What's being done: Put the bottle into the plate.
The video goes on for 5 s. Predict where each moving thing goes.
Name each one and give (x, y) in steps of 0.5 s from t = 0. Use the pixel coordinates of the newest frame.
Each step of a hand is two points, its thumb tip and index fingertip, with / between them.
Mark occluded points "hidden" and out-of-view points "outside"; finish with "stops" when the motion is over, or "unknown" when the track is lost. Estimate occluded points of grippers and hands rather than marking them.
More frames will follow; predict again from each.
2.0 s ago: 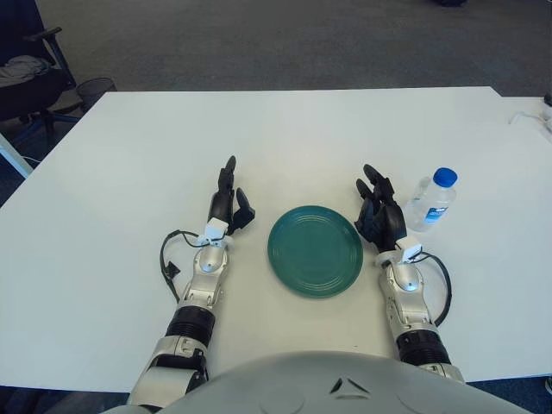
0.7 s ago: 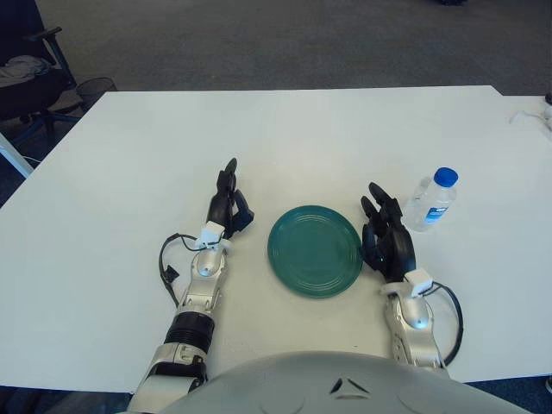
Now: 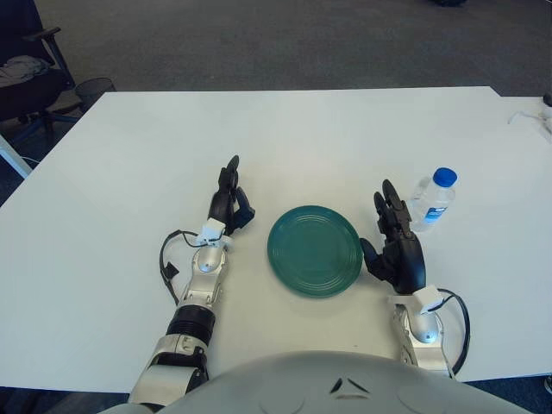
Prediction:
clear plastic bottle with blue cap: (430, 201) (430, 201) (430, 201) (430, 201) (430, 201) (430, 201) (430, 201) (430, 201) (430, 201) (441, 198) (466, 190)
left robot hand: (239, 188)/(237, 156) (240, 183)/(238, 153) (241, 181)/(240, 151) (243, 178)/(241, 150) (244, 176)/(243, 148) stops
right robot hand: (361, 239)/(386, 180) (373, 242)/(392, 181) (392, 250)/(404, 187) (397, 251)/(406, 188) (396, 250)/(406, 187) (393, 250)/(403, 187) (391, 250)/(401, 188) (392, 250)/(402, 188) (393, 250)/(403, 187) (422, 239)/(431, 188) (494, 211)/(498, 189)

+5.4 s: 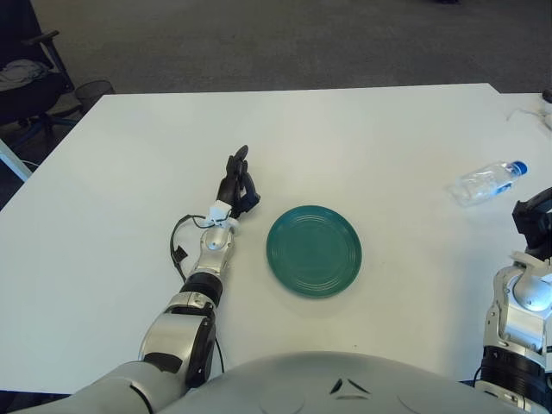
clear plastic bottle with blue cap: (486, 184) (509, 179) (526, 177) stops
right robot hand: (550, 189)/(550, 190) (550, 193)/(550, 193) (550, 191)/(550, 185) (550, 193)/(550, 187) (550, 199)/(550, 194) (550, 202)/(550, 197) (550, 193)/(550, 181) (529, 185)/(546, 166) (499, 176)/(540, 152) (505, 156)/(550, 137) (531, 152)/(550, 139)

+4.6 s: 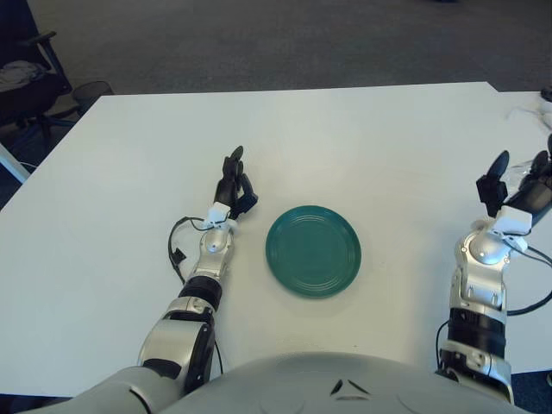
clear plastic bottle with blue cap: (528, 177) (528, 177) (528, 177) (528, 177) (526, 175) (524, 173) (521, 169) (517, 167) (511, 165) (505, 164) (486, 160)
left robot hand: (243, 173)/(241, 147) (243, 173)/(240, 146) (242, 173)/(240, 146) (242, 173)/(240, 146) (241, 173)/(238, 147) (239, 173)/(236, 146) (236, 173)/(235, 146) (235, 172)/(233, 146) stops
right robot hand: (506, 152)/(550, 135) (538, 152)/(550, 141) (550, 148)/(550, 142) (550, 147)/(550, 147) (550, 152)/(550, 152) (531, 154)/(542, 154) (504, 156)/(530, 155) (490, 157)/(522, 155) (483, 157)/(516, 153) (477, 158)/(510, 152) (458, 162)/(490, 149)

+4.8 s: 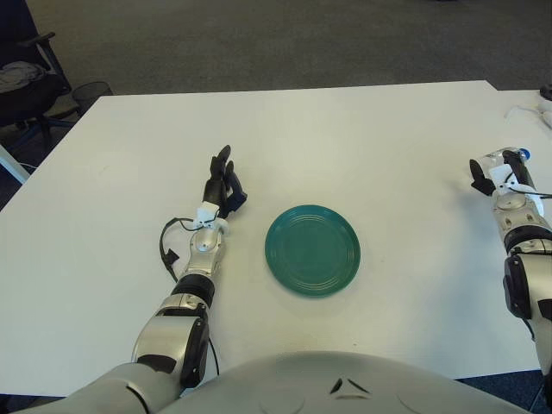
clear plastic bottle with blue cap: (500, 162) (464, 157) (404, 153) (388, 153) (379, 153) (381, 154) (386, 156) (392, 159) (395, 166) (396, 179) (397, 191)
right robot hand: (472, 160)/(505, 151) (438, 166)/(468, 145) (386, 179)/(399, 142) (375, 185)/(383, 144) (370, 189)/(373, 146) (372, 189)/(376, 146) (378, 192)/(382, 147) (389, 198)/(390, 151) (398, 209)/(394, 160) (405, 226)/(394, 173) (411, 243)/(393, 187)

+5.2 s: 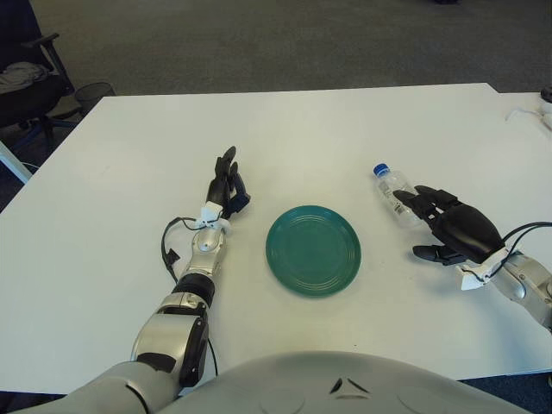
right robot hand: (413, 249)/(393, 192) (420, 215)/(406, 155) (430, 185)/(434, 119) (440, 159)/(461, 89) (441, 146)/(465, 80) (435, 133)/(456, 72) (424, 166)/(432, 107) (417, 191)/(413, 134) (417, 203)/(404, 148) (412, 208)/(397, 155) (400, 208)/(389, 157)

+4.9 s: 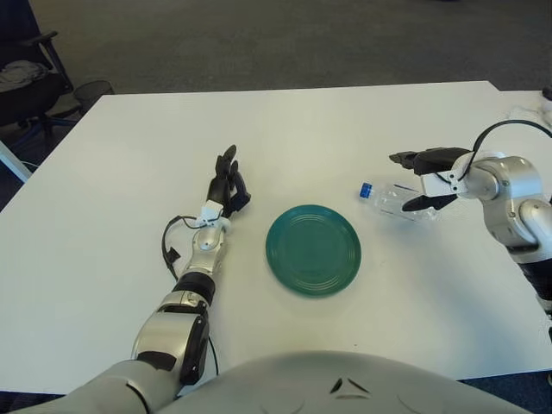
right robot hand: (402, 208)/(390, 156) (393, 208)/(386, 159) (390, 211)/(386, 164) (392, 214)/(390, 168) (395, 218)/(394, 172) (398, 225)/(398, 179) (400, 229)/(402, 183) (400, 224)/(405, 179) (403, 216)/(408, 176) (409, 218)/(408, 179) (412, 219)/(408, 180)

